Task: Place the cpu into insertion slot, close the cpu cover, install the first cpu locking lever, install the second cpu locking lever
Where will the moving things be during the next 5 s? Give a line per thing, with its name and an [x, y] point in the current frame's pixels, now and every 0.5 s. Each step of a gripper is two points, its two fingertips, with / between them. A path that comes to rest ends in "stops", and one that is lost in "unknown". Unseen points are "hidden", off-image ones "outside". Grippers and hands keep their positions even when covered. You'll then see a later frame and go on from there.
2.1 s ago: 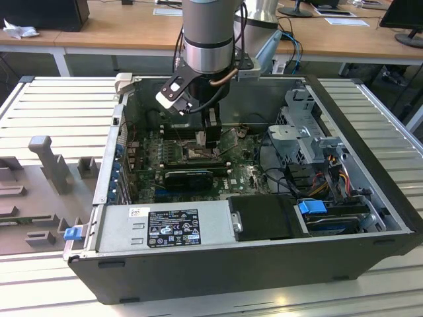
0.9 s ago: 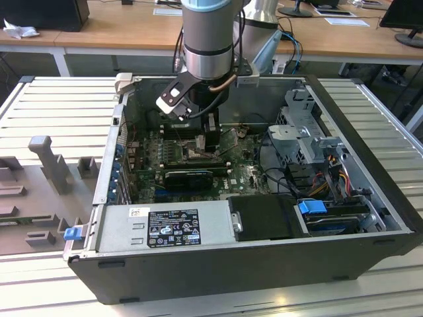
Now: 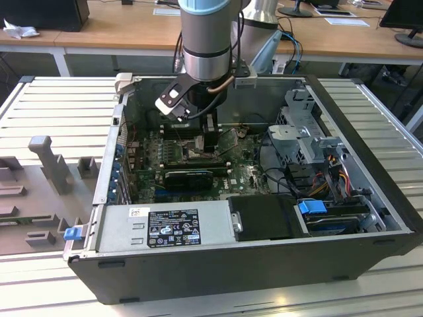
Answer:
silver CPU chip: [206, 143] [202, 143] [200, 145] [199, 146] stops
gripper: [208, 151]/[206, 137] [204, 151]/[202, 137] [203, 153]/[201, 139] [201, 155]/[200, 142] [201, 157]/[200, 143] [201, 158]/[199, 144] [201, 159]/[199, 145] [201, 159]/[199, 145] [201, 158]/[199, 143] [201, 153]/[200, 144] [200, 147]/[200, 147]

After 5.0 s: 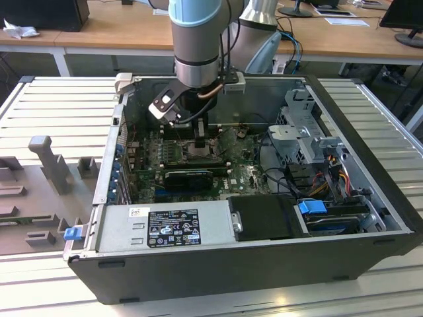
gripper: [200, 147]/[200, 147] [200, 144]/[200, 144] [201, 143]/[201, 142] [204, 142]/[204, 142] [204, 136]/[204, 136] [209, 135]/[209, 135] [212, 135]/[212, 135] [215, 135]/[215, 135] [220, 135]/[220, 135] [223, 135]/[223, 135] [228, 134]/[227, 134]

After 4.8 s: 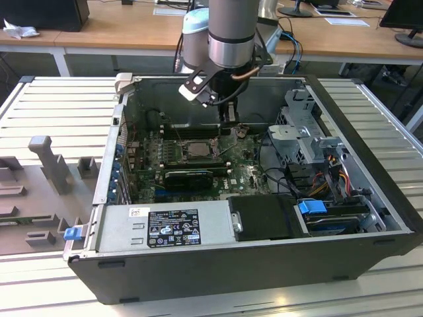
gripper: [225, 135]/[225, 134] [230, 134]/[230, 133] [239, 134]/[239, 133] [245, 136]/[245, 136] [242, 137]/[242, 137] [238, 137]/[238, 137] [236, 137]/[236, 137] [235, 137]/[235, 137] stops

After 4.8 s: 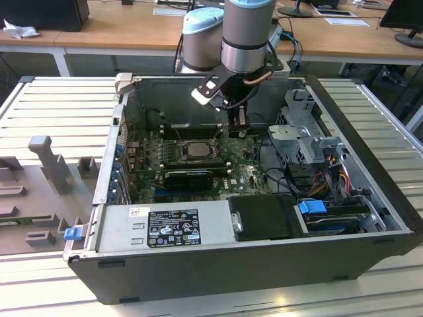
metal CPU socket cover: [219, 137] [218, 137] [217, 137] [215, 138] [210, 142] [206, 145] [201, 149] stops
gripper: [233, 137]/[233, 137] [232, 137]/[232, 137] [231, 137]/[231, 137] [228, 137]/[228, 137] [224, 138]/[224, 137] [215, 139]/[215, 138] [210, 142]/[210, 142] [208, 144]/[208, 144] [204, 144]/[204, 144] [201, 144]/[201, 144] [199, 144]/[199, 144]

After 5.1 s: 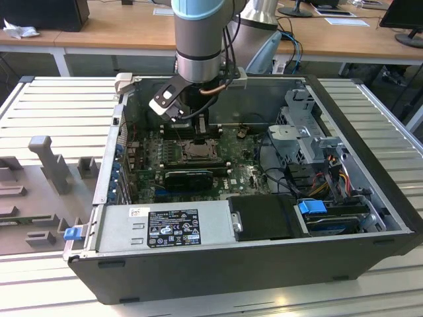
gripper: [199, 144]/[199, 144] [199, 143]/[199, 143] [199, 142]/[199, 142] [200, 139]/[200, 139] [200, 134]/[200, 134] [200, 130]/[200, 129] stops

